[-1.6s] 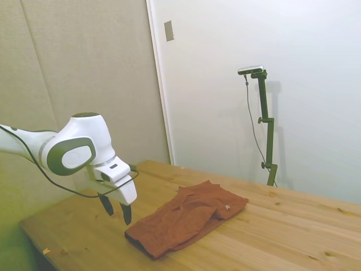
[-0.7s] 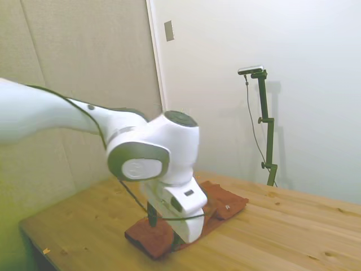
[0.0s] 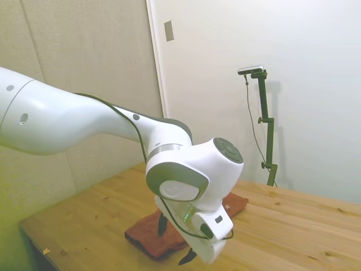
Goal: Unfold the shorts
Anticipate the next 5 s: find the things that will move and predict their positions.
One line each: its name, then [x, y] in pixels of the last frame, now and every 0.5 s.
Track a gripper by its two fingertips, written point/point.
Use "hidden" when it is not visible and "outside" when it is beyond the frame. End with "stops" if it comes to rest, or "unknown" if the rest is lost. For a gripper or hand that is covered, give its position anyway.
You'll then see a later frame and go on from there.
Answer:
rust-red shorts: [186, 218] [186, 218] [186, 218] [186, 218] [186, 218] [186, 219] [188, 221] [184, 220] [180, 220] stops
gripper: [181, 262]/[162, 237] [169, 256]/[151, 233] [164, 254]/[147, 232] [162, 252]/[149, 234] [158, 249]/[152, 241] [159, 245]/[158, 244] [165, 241]/[165, 241] [153, 209]/[153, 209] [127, 206]/[127, 206] [118, 210]/[118, 210] [118, 214]/[113, 209]

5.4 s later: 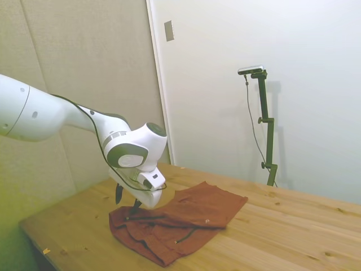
gripper: [131, 212]/[121, 203] [183, 214]/[167, 200] [224, 232]/[211, 214] [229, 233]/[216, 215] [230, 231]/[217, 214] [226, 230]/[217, 219] [217, 227]/[216, 225] [217, 222]/[217, 222] [216, 210]/[216, 210] [190, 183]/[190, 183] [179, 165]/[179, 165]

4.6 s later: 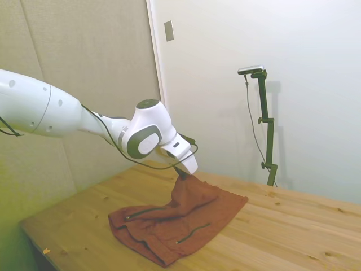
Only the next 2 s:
gripper: [186, 178]/[186, 178] [176, 162]/[176, 162] [166, 158]/[166, 158] [157, 160]/[157, 160] [166, 164]/[161, 163]

